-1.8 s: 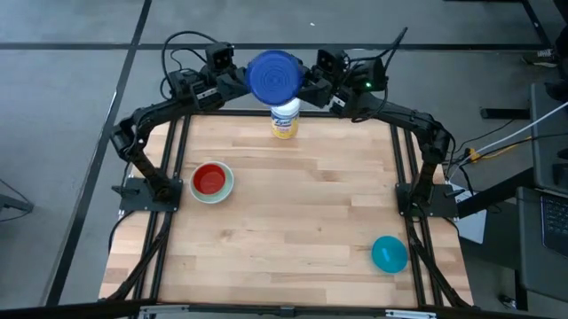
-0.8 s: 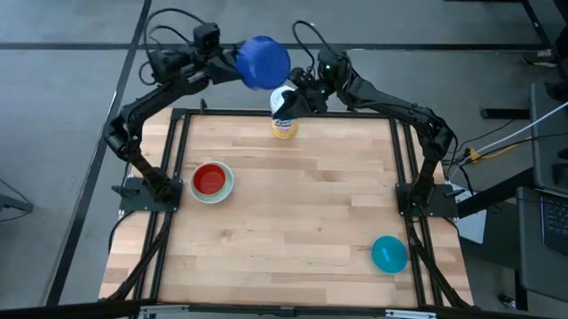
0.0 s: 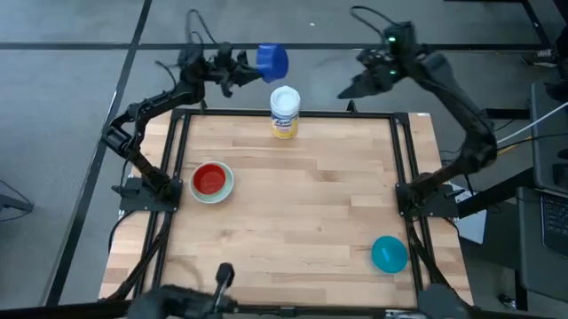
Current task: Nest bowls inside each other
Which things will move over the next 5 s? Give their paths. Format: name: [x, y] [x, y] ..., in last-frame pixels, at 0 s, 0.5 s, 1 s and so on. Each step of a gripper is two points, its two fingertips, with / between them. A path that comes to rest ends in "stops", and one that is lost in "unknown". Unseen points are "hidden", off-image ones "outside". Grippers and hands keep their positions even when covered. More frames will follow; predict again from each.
dark blue bowl: [272, 62] [254, 87] [222, 105] [203, 140] [199, 161] [203, 169] [207, 176] [195, 180] stops
pale green bowl: [211, 183] [211, 183] [211, 183] [211, 183] [211, 183] [212, 183] [212, 183] [201, 181] stops
robot's left gripper: [264, 75]/[264, 75] [256, 102]/[256, 102] [225, 115]/[225, 115] [205, 152]/[205, 152] [200, 178]/[200, 178] [206, 187]/[206, 187] [208, 188]/[208, 188] [194, 192]/[194, 192] [204, 186]/[206, 192] [215, 187]/[219, 196] [304, 134]/[305, 143]
robot's right gripper: [343, 96]/[338, 97] [362, 95]/[357, 95] [362, 96]/[357, 95] [360, 98]/[353, 94] [359, 100]/[352, 94] [360, 101]/[351, 93] [360, 101]/[351, 93] [359, 101]/[351, 93] [359, 101]/[351, 93] [360, 101]/[351, 93] [353, 113]/[352, 110]

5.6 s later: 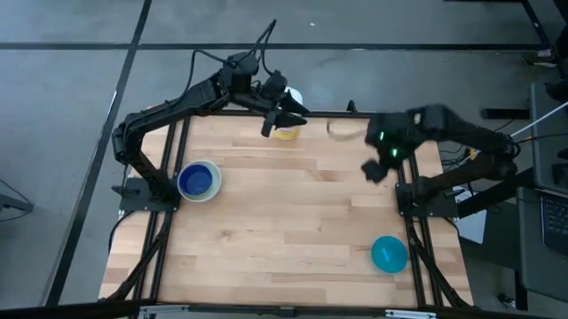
teal bowl: [390, 254] [390, 254] [390, 254] [390, 254] [390, 254] [390, 254] [376, 211] [358, 156] [341, 102] [329, 76] [318, 50]
robot's left gripper: [309, 114]/[307, 123] [302, 116]/[298, 124] [299, 116]/[295, 124] [296, 122]/[290, 129] [294, 125]/[288, 132] [293, 127]/[287, 134] [293, 127]/[287, 133] [290, 115]/[284, 122] [290, 106]/[286, 112] [298, 87]/[300, 96] [285, 38]/[291, 47]
robot's right gripper: [366, 181]/[375, 175] [369, 232]/[380, 227] [357, 241]/[369, 239] [361, 257]/[371, 256] [364, 261]/[375, 260] [368, 260]/[376, 260] [370, 257]/[371, 257] [324, 193]/[324, 193] [336, 103]/[336, 103] [327, 64]/[327, 64] [318, 49]/[318, 49]

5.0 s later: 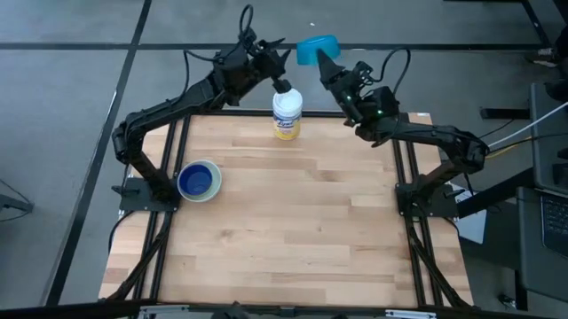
teal bowl: [318, 50] [319, 43] [318, 43] [317, 42] [308, 49] [297, 61] [263, 94] [226, 139] [213, 167] [209, 170] [202, 169]
robot's left gripper: [285, 38]/[291, 47] [296, 59]/[300, 68] [299, 54]/[303, 63] [293, 42]/[296, 47] [290, 39]/[290, 39] [288, 37]/[288, 37] [257, 72]/[257, 72] [216, 123]/[216, 123] [203, 154]/[203, 154] [197, 159]/[197, 159] [189, 159]/[189, 159]
robot's right gripper: [318, 49]/[318, 49] [322, 42]/[322, 42] [319, 44]/[319, 44] [318, 45]/[318, 45] [305, 65]/[301, 65] [290, 113]/[286, 115] [295, 147]/[290, 148] [295, 145]/[290, 146] [298, 150]/[292, 149] stops

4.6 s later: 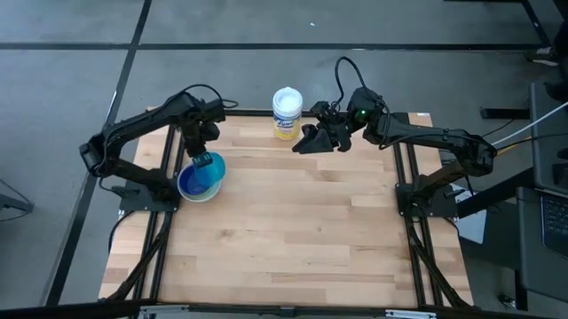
teal bowl: [209, 169] [200, 173] [190, 186] stops
robot's left gripper: [196, 158]/[196, 158] [187, 165]/[187, 165] [175, 177]/[175, 177] [176, 176]/[178, 179] [177, 150]/[185, 159] [182, 156]/[189, 163] [180, 167]/[186, 173] [180, 168]/[184, 173] [185, 170]/[187, 172] [183, 171]/[183, 172] [223, 133]/[225, 135]
robot's right gripper: [300, 152]/[293, 151] [300, 151]/[294, 150] [302, 145]/[295, 144] [302, 144]/[295, 143] [303, 141]/[297, 140] [303, 140]/[297, 139] [303, 140]/[297, 139] [302, 139]/[296, 137] [302, 139]/[296, 138] [301, 139]/[296, 138] [300, 120]/[294, 117]

